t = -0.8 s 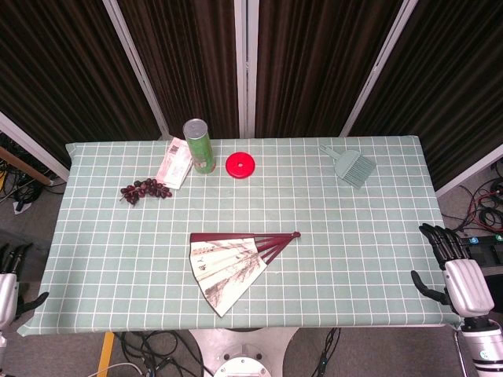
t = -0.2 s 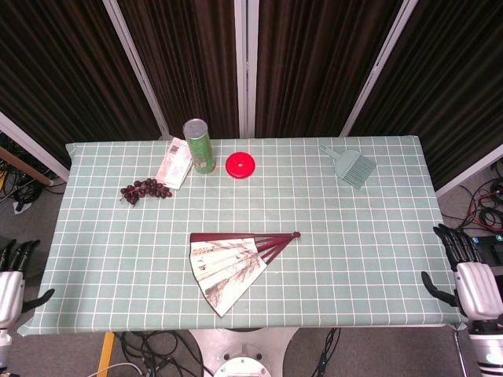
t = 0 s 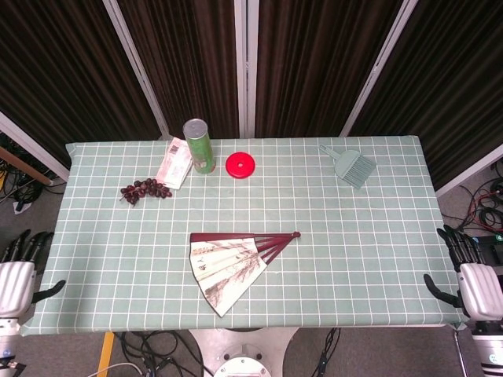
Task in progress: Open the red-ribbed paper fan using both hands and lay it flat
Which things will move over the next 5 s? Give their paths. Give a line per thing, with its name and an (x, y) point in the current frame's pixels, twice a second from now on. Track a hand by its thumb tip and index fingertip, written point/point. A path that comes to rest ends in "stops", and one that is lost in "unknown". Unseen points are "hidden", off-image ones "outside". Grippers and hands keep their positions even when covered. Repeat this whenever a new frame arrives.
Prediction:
red-ribbed paper fan: (230, 265) (230, 265) (230, 265) (230, 265) (230, 265) (230, 265) (231, 264) (206, 245) (204, 217) (211, 223) (213, 223)
left robot hand: (64, 282)/(52, 233) (138, 254)/(139, 221) (197, 239)/(204, 218) (221, 241)/(224, 224) (225, 243)/(228, 227) (229, 247)/(233, 232) (233, 244)/(235, 234) (206, 227)/(200, 216) (182, 214)/(163, 209) (188, 219)/(168, 213) (191, 220)/(171, 214)
right robot hand: (425, 275)/(438, 229) (428, 273)/(440, 226) (429, 271)/(441, 224) (431, 270)/(443, 224) (433, 269)/(445, 223) (436, 268)/(449, 222) (439, 268)/(454, 221) (396, 273)/(396, 228) (326, 275)/(313, 249) (293, 238)/(283, 210) (261, 224)/(258, 201)

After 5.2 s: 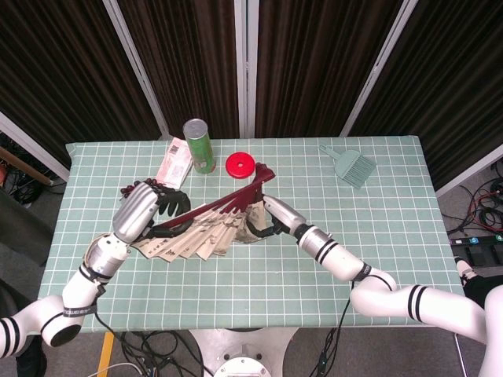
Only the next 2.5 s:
red-ribbed paper fan: (213, 222) (229, 208) (248, 203) (256, 208) (267, 218) (265, 234)
left robot hand: (192, 221)/(171, 214) (178, 230)/(164, 225) (168, 231)/(174, 221) (182, 240)/(189, 231) (185, 263)/(207, 236) (180, 268)/(204, 230)
right robot hand: (248, 221)/(248, 201) (281, 187)/(273, 177) (304, 188)/(298, 180) (317, 206)/(310, 193) (325, 229)/(311, 193) (333, 253)/(322, 209)

